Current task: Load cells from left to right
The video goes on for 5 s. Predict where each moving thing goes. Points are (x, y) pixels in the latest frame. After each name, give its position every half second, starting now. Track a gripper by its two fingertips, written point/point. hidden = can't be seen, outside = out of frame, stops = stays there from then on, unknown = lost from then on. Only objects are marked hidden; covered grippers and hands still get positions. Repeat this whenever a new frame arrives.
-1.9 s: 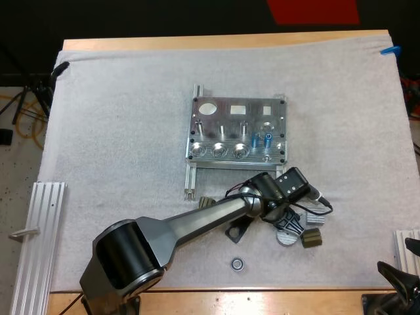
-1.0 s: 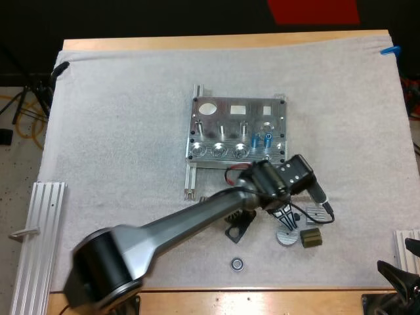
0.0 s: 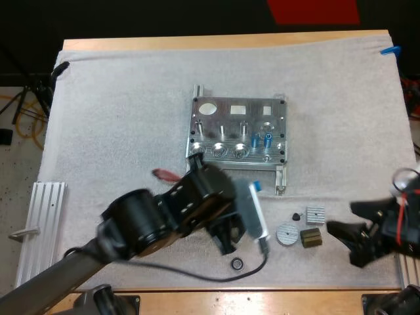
blue cylindrical battery cell: (249, 188) (225, 201) (224, 209) (226, 209) (226, 207) (245, 167) hidden hidden hidden hidden hidden
robot's left gripper: (239, 189)/(245, 200) (211, 200)/(217, 212) (211, 208)/(217, 220) (217, 208)/(222, 220) (208, 193)/(224, 224) (131, 147)/(166, 172) (127, 141)/(164, 162) (136, 155)/(169, 175) stops
robot's right gripper: (327, 226)/(348, 200) (272, 199)/(284, 176) (230, 213)/(238, 189) (224, 211)/(227, 199) (225, 208)/(227, 200) (247, 167)/(253, 160) (277, 134)/(284, 127) (277, 136)/(284, 129) (279, 143)/(285, 136) (279, 141)/(285, 134) (283, 144)/(289, 137)

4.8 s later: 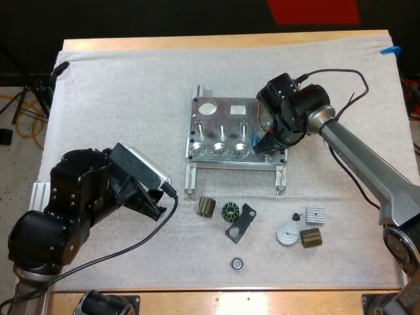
robot's right gripper: (281, 141)/(288, 135) (283, 145)/(290, 138) (279, 137)/(285, 130) (279, 131)/(285, 124) (278, 141)/(285, 134) (277, 135)/(284, 129) (278, 137)/(284, 131) (280, 139)/(286, 132) stops

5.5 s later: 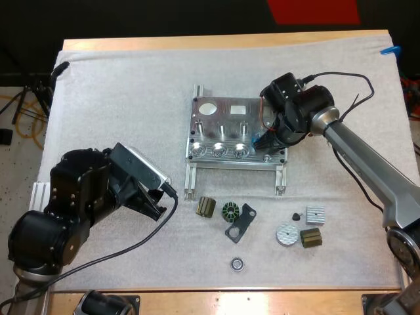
robot's left gripper: (136, 153)/(170, 173) (136, 153)/(170, 173) (136, 153)/(170, 173) (136, 153)/(170, 173) (136, 153)/(170, 173) (136, 153)/(170, 173) (136, 153)/(170, 173) (136, 153)/(170, 173) (139, 153)/(172, 174) (139, 153)/(172, 174) (140, 145)/(174, 166)
robot's right gripper: (279, 140)/(286, 134) (278, 140)/(285, 134) (279, 140)/(285, 134) (279, 144)/(286, 138) (280, 141)/(287, 135) (279, 140)/(286, 135) (276, 152)/(292, 139) (277, 144)/(294, 129) (284, 132)/(301, 117) (282, 132)/(299, 117) (281, 121)/(300, 106)

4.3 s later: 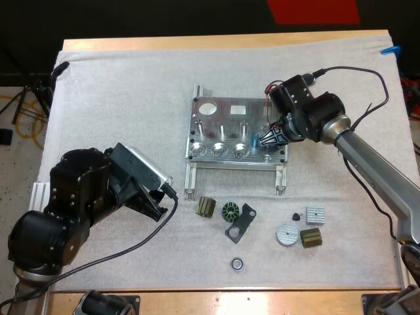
robot's left gripper: (139, 153)/(172, 174) (139, 153)/(172, 174) (145, 126)/(179, 146) (96, 105)/(135, 114) (65, 139)/(112, 150) (65, 228)/(111, 239) (72, 242)/(114, 249) (84, 232)/(123, 238) (94, 222)/(131, 227) (94, 221)/(131, 226) (99, 221)/(135, 229)
robot's right gripper: (282, 134)/(299, 119) (281, 129)/(299, 114) (293, 106)/(314, 91) (367, 82)/(397, 70) outside outside (417, 233)/outside (404, 220)/outside (393, 218)/outside stops

